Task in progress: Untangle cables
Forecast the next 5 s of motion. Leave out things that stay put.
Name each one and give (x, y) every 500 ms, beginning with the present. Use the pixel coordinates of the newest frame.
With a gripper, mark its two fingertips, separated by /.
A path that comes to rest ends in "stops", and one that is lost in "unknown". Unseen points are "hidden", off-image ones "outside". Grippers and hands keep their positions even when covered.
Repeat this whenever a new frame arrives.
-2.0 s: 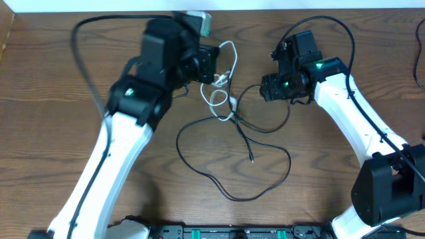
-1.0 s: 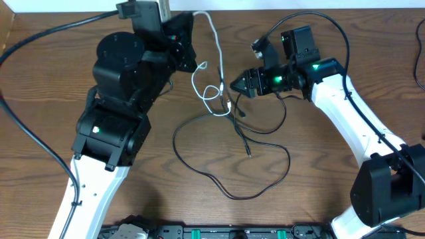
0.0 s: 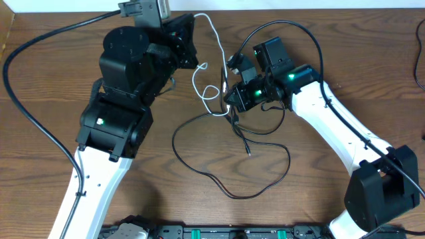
white cable: (210, 73) (201, 70) (203, 73) (203, 69) (202, 66) (203, 61) (202, 60) (199, 61) (197, 60) (203, 67) (219, 77)
black cable: (234, 138) (232, 139) (232, 139) (237, 136) (239, 135) (239, 135) (239, 135) (239, 135) (239, 135) (241, 135) (245, 133)
robot's left gripper: (189, 18)/(191, 18) (187, 21)/(188, 21) (179, 20)/(181, 20) (179, 19)/(181, 19) (190, 5)/(191, 4) outside outside outside outside (184, 16)/(185, 16) (174, 63)/(175, 62)
robot's right gripper: (225, 100)/(225, 100) (208, 104)/(208, 104) (236, 107)/(236, 107) (256, 93)/(279, 93) (231, 92)/(250, 87) (208, 95)/(224, 85) (211, 99)/(227, 90) (194, 98)/(208, 91) (192, 103)/(200, 99) (208, 101)/(208, 101) (231, 75)/(231, 75)

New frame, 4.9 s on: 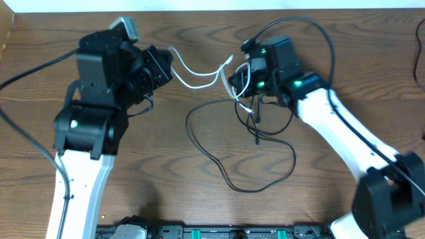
white cable: (216, 78) (230, 73) (239, 80) (240, 82) (230, 87) (227, 86) (216, 108) (210, 122) (202, 135) (197, 141) (195, 151)
robot's left gripper: (171, 56)/(172, 56) (204, 79)/(205, 78) (220, 76)/(221, 75) (220, 76)/(224, 75) (217, 76)/(222, 74) (211, 64)/(216, 60) (170, 85)/(181, 81) (146, 90)/(162, 84) (124, 95)/(138, 86) stops
robot's right gripper: (230, 79)/(230, 79) (223, 75)/(223, 75) (238, 81)/(238, 81) (231, 78)/(242, 78) (214, 85)/(233, 81) (216, 90)/(233, 88) (222, 98)/(249, 97) (212, 107)/(240, 102) (194, 128)/(217, 122) (186, 136)/(205, 131) (194, 142)/(199, 140)

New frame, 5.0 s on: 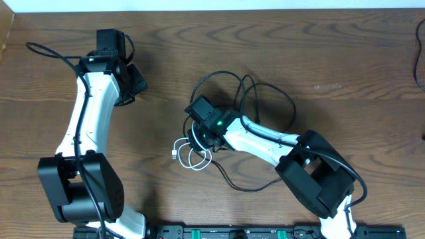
white cable: (195, 151) (199, 150) (220, 123) (229, 122) (224, 135) (220, 146) (220, 146) (220, 146) (220, 146) (218, 145) (220, 141)
robot's left gripper: (124, 95)/(138, 87) (124, 95)/(138, 86) (124, 95)/(138, 86) (124, 95)/(138, 86) (124, 95)/(138, 86) (127, 93)/(142, 85) (116, 92)/(130, 83) stops
robot's right gripper: (194, 142)/(199, 140) (204, 137)/(204, 137) (229, 87)/(229, 87) (257, 89)/(257, 89) (240, 119)/(267, 97) (219, 124)/(243, 107) (201, 137)/(221, 131) (195, 145)/(216, 140) (198, 145)/(214, 142) (203, 142)/(211, 140) (209, 142)/(209, 142)

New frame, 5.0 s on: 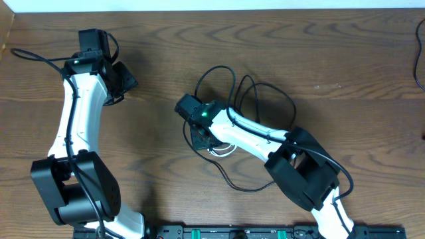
white cable: (220, 141) (226, 129) (249, 88) (276, 40) (271, 37) (272, 34) (300, 31) (328, 28) (334, 29) (339, 27) (380, 16)
robot's left gripper: (114, 93)/(130, 82) (110, 96)/(134, 79) (109, 97)/(135, 78) (109, 97)/(135, 78) (109, 97)/(135, 78) (109, 97)/(135, 78) stops
robot's right gripper: (209, 142)/(209, 142) (215, 122)/(215, 122) (262, 50)/(262, 50) outside outside outside outside outside (343, 3)/(343, 3) outside outside

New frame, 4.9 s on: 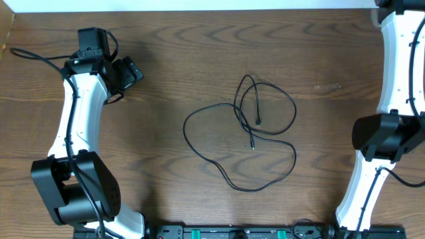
white cable: (380, 16) hidden (373, 39) stops
robot's left gripper: (108, 93)/(135, 75) (108, 94)/(135, 75) (108, 93)/(135, 75) (112, 88)/(140, 72) (95, 83)/(129, 67) (114, 110)/(143, 94) (119, 109)/(145, 93) (118, 104)/(145, 88) (117, 99)/(144, 84) stops
robot's right gripper: outside (377, 2)/(386, 2) (363, 16)/(398, 17) (352, 9)/(390, 10) (331, 38)/(367, 39) (284, 62)/(314, 57) (246, 93)/(264, 86) (246, 105)/(246, 105) (247, 108)/(247, 108) (235, 139)/(249, 130) (232, 136)/(249, 124)

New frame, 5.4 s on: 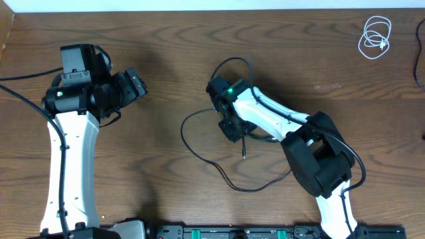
black cable: (243, 137) (242, 123) (241, 110) (256, 99) (274, 102) (263, 112) (258, 112) (257, 112) (252, 110) (254, 106) (263, 100)
robot's right gripper: (236, 137)/(244, 133) (241, 137)/(241, 137) (233, 109)/(233, 109) (279, 75)/(279, 75) (268, 90)/(268, 90) (234, 117)/(234, 117) (222, 117)/(241, 114) (222, 118)/(239, 116) (231, 117)/(231, 117) (231, 110)/(231, 110) (261, 97)/(261, 97)

